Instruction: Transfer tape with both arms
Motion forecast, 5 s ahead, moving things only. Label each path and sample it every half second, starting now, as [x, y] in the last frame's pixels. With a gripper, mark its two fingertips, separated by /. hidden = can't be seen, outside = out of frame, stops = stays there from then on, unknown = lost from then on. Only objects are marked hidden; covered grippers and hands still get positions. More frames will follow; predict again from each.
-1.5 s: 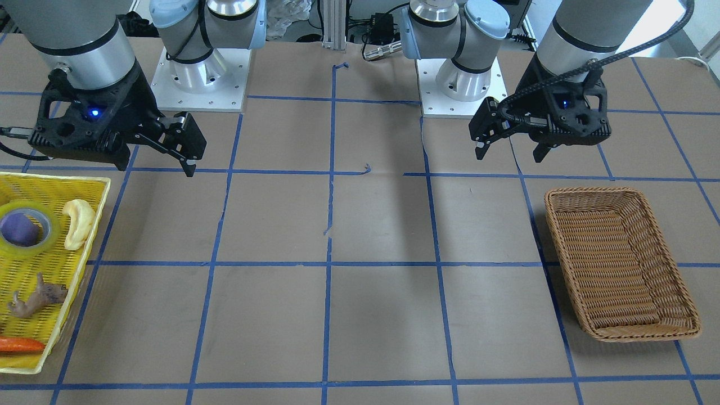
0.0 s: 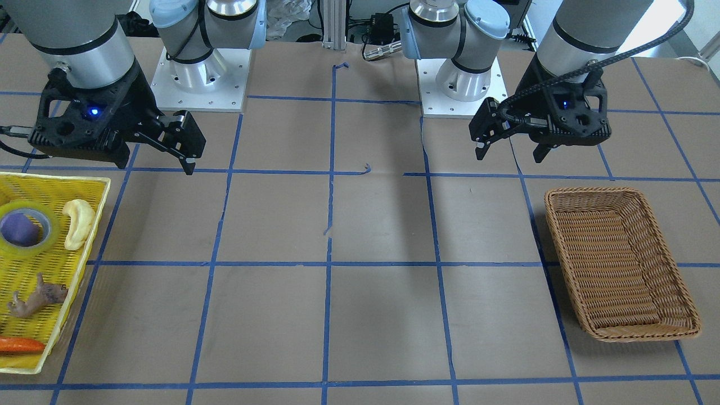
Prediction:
robot's right gripper: [190, 170]/[129, 165] [190, 169]/[129, 164] [190, 170]/[129, 165] [189, 170]/[129, 165] [182, 172]/[121, 167] [125, 179]/[61, 177] [61, 214]/[5, 216] [37, 230]/outside [19, 231]/outside outside outside

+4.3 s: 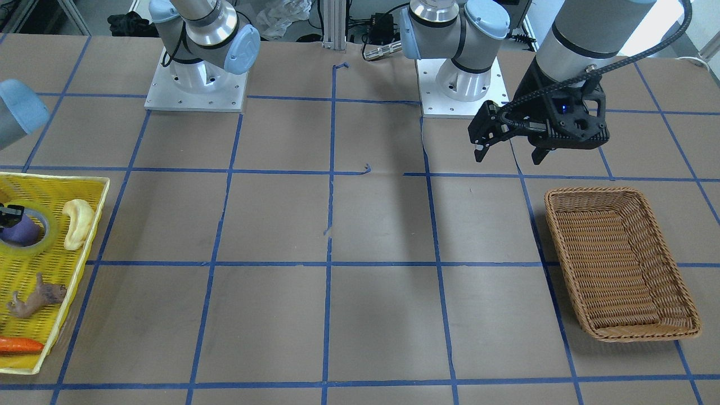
yellow tape roll: [25, 228] [26, 230] [35, 234] [172, 277] [259, 267] [319, 258] [322, 257] stops
robot's left gripper: [531, 161]/[479, 159] [531, 161]/[479, 159] [531, 161]/[479, 159] [542, 162]/[490, 162] [544, 163]/[493, 163] [543, 164]/[492, 164] [542, 164]/[491, 164] [541, 165]/[490, 165] [529, 169]/[478, 168] [472, 184]/[422, 185] [416, 217]/[370, 221]
robot's right gripper: [1, 230]/outside outside [0, 239]/outside [152, 281]/[139, 284] [263, 279]/[252, 280] [302, 255]/[292, 257] [312, 254]/[301, 256] [318, 256]/[280, 262] [272, 236]/[222, 239] [243, 172]/[187, 172] [236, 152]/[179, 151]

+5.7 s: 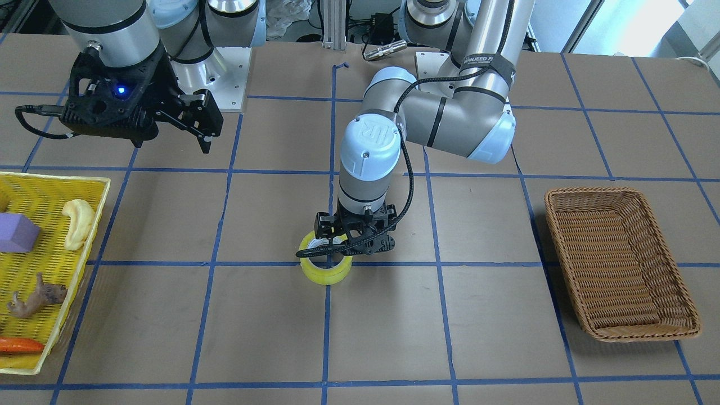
yellow tape roll: [326, 255] [326, 255] [326, 255] [330, 256] [345, 255] [437, 245] [528, 235] [570, 239] [593, 251] [606, 259] [604, 262]
robot's left gripper: [374, 236]/[332, 241] [366, 252]/[327, 257] [361, 255]/[330, 258] [350, 256]/[340, 257] [367, 250]/[357, 250] [456, 243]/[445, 243] [558, 235]/[547, 235] [622, 236]/[612, 234] [643, 255]/[634, 252] [635, 269]/[624, 265] [635, 274]/[603, 265]

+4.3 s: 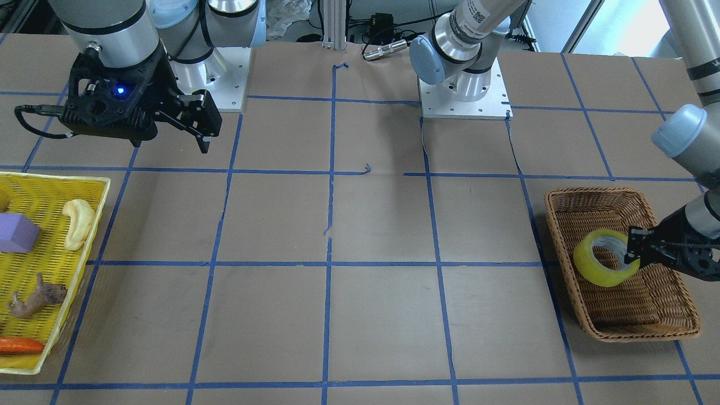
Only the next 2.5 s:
robot's left gripper: [636, 264]/[626, 261] [644, 274]/[614, 264] [606, 267]/[572, 259] [533, 239]/[492, 236] [490, 193]/[442, 191] [490, 171]/[438, 169]

